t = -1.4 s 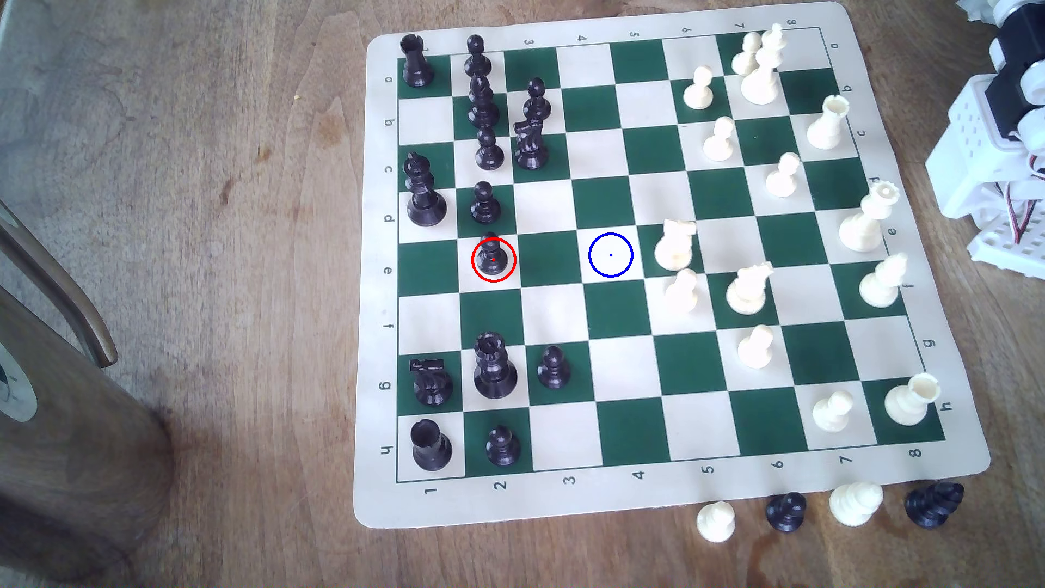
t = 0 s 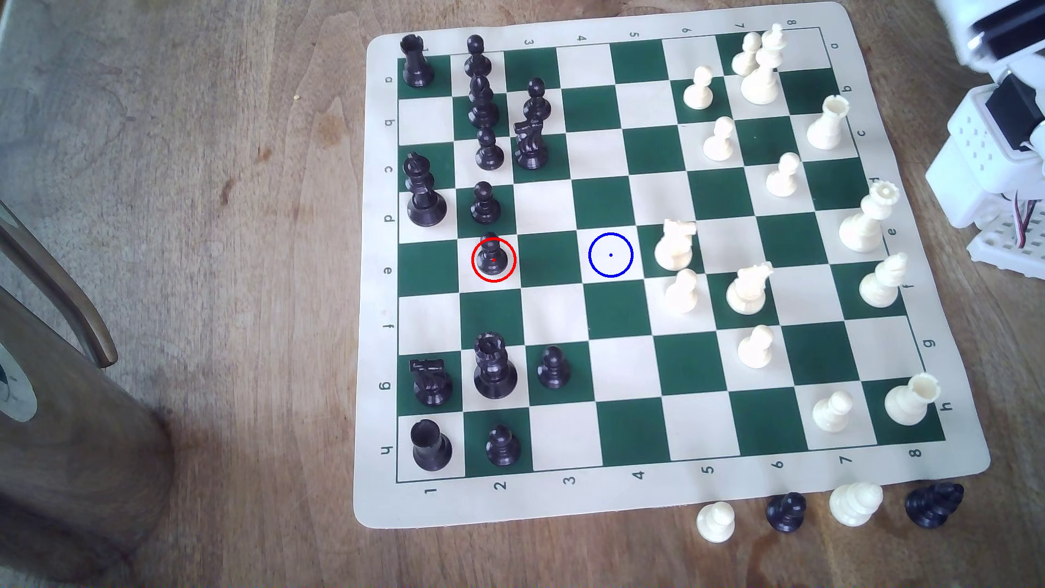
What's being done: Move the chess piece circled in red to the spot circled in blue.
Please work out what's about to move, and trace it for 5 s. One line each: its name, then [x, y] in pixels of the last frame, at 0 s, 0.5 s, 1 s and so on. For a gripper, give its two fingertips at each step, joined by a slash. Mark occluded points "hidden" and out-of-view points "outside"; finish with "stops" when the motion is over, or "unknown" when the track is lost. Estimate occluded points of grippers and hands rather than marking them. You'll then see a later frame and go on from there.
black pawn: [491, 255] [491, 255] [491, 255] [491, 255] [491, 255] [491, 255] [491, 255] [491, 255] [531, 208] [595, 221] [607, 241]
gripper: outside [614, 163]/[609, 151] [468, 240]/[467, 229] [476, 236]/[476, 215] [481, 252]/[480, 231] [477, 256]/[476, 235] [476, 261]/[475, 243] [479, 265]/[479, 256] [503, 205]/[503, 196] [601, 235]/[599, 227] [592, 250]/[591, 242]

